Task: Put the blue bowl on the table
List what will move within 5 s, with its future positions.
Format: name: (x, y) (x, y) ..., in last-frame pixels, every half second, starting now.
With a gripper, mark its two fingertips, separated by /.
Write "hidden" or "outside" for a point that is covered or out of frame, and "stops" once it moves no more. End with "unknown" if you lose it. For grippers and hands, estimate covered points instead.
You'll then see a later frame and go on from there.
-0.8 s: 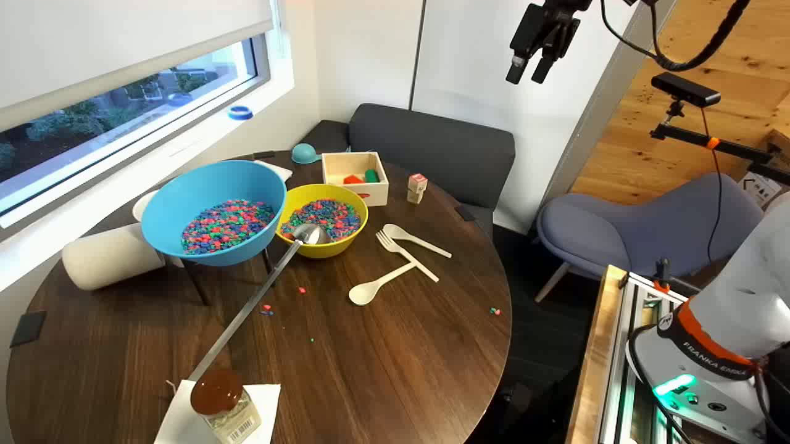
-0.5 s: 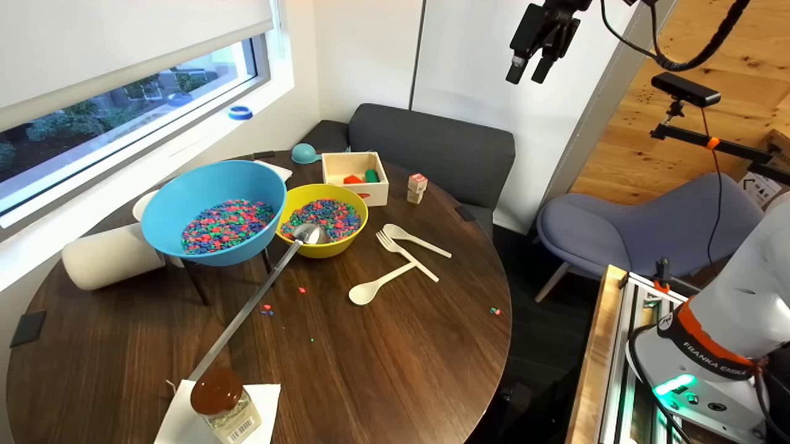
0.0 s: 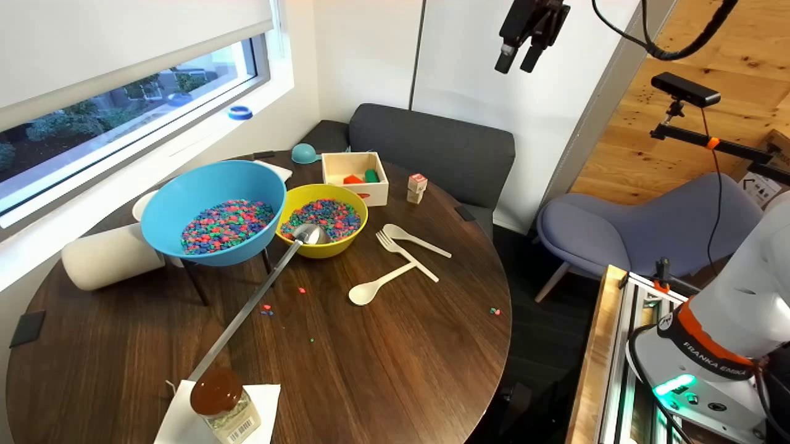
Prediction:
blue bowl with colorful beads: (215, 212) (215, 212) (215, 212) (215, 212) (215, 212) (215, 212) (215, 212) (215, 212) (215, 212) (212, 210) (230, 217)
gripper: (526, 71)/(503, 73) (454, 53)/(433, 60) (387, 92)/(353, 102) (334, 140)/(289, 148) (317, 139)/(271, 147) (317, 139)/(271, 147) (300, 153)/(251, 161) (289, 174)/(239, 183) (283, 185)/(254, 190) (272, 188)/(269, 188) (268, 189)/(265, 189)

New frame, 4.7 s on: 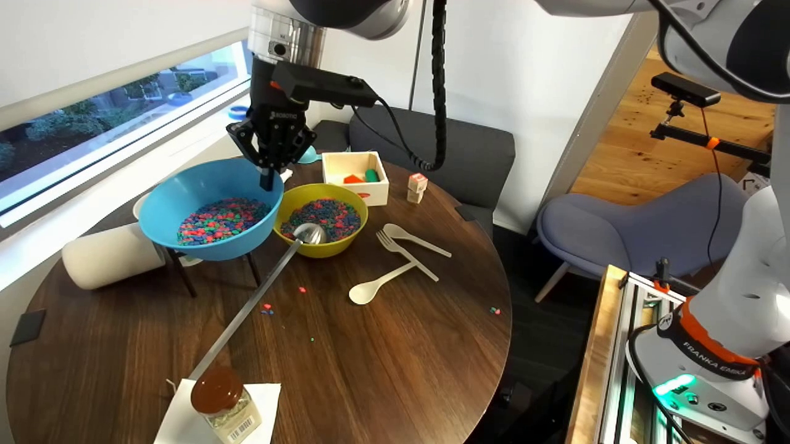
blue bowl with colorful beads: (211, 208) (240, 221) (268, 234) (297, 247) (329, 267) (361, 288) (361, 313) (358, 327) (362, 331) stops
gripper: (272, 188)/(269, 188) (262, 186)/(259, 186) (255, 178)/(253, 178) (326, 215)/(325, 216) (372, 238)/(372, 239) (373, 244)/(373, 245) (362, 277)/(362, 279) (357, 284)/(357, 286) (356, 280)/(358, 290) (361, 218)/(364, 238) (404, 156)/(398, 170)

